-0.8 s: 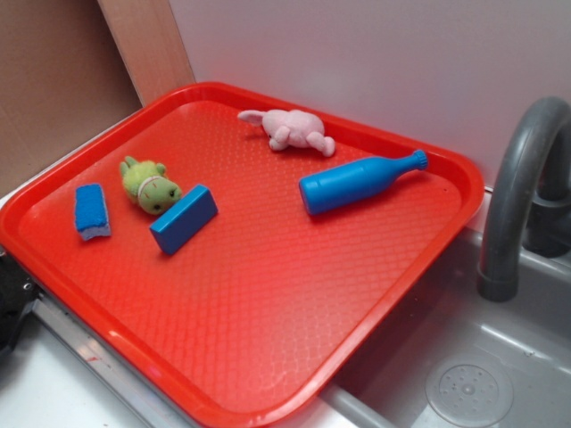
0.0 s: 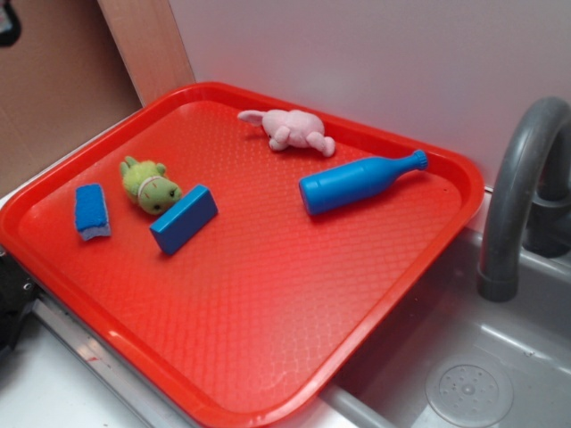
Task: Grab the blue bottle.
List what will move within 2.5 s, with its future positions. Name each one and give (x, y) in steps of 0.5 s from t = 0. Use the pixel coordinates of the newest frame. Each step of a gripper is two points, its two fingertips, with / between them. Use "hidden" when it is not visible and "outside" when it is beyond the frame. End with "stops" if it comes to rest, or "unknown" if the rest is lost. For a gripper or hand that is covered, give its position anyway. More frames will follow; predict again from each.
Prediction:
robot's right gripper: outside outside/(104, 13) (199, 65)/(213, 88) (258, 136)/(277, 167) (282, 173)/(302, 208) (303, 192)/(321, 229)

